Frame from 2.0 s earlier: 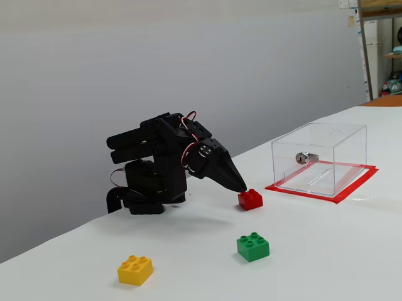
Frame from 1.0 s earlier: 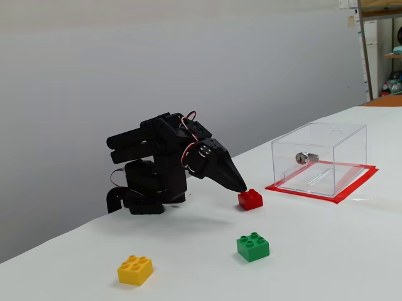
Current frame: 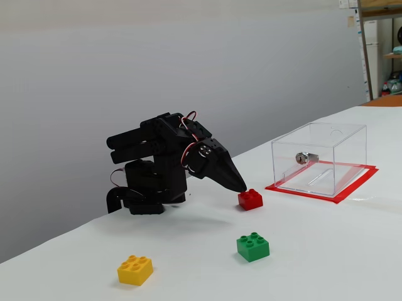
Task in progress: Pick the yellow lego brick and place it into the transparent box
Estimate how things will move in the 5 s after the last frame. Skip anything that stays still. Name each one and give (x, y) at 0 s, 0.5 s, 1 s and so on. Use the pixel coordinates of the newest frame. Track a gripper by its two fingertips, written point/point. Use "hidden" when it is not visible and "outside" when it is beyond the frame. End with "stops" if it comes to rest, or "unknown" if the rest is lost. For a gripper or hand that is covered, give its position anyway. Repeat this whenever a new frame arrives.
gripper: (240, 202)/(239, 202) (240, 202)/(239, 202) (240, 202)/(239, 203) (241, 173)/(240, 173) (218, 146)/(217, 146) (159, 173)/(131, 175) (144, 203)/(100, 208) (144, 230)/(99, 236) (146, 255)/(100, 262) (150, 266)/(105, 273) (155, 272)/(111, 279)

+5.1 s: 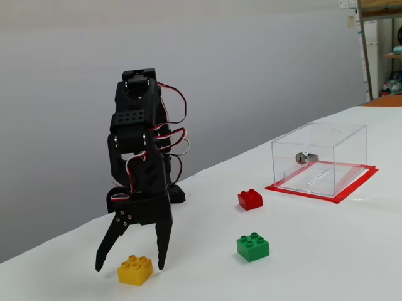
yellow lego brick: (135, 270) (146, 270) (155, 250) (202, 182) (270, 94) (295, 94) (312, 116) (315, 125) (325, 143) (335, 161) (340, 172)
gripper: (154, 272)/(110, 279) (155, 273)/(136, 276) (155, 272)/(139, 275) (213, 158)/(198, 161) (283, 83)/(282, 84) (294, 96)/(298, 97) (307, 119)/(312, 120) (308, 123)/(314, 124) (308, 122)/(323, 126) (313, 106)/(314, 106) (290, 63)/(290, 63)

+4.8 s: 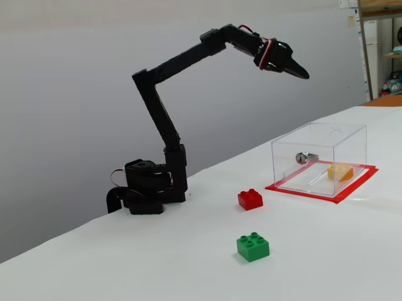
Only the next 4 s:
gripper: (308, 77)/(308, 77) (259, 82)/(259, 82) (244, 163)/(243, 163) (236, 192)/(236, 192) (237, 202)/(237, 202) (233, 207)/(232, 207) stops

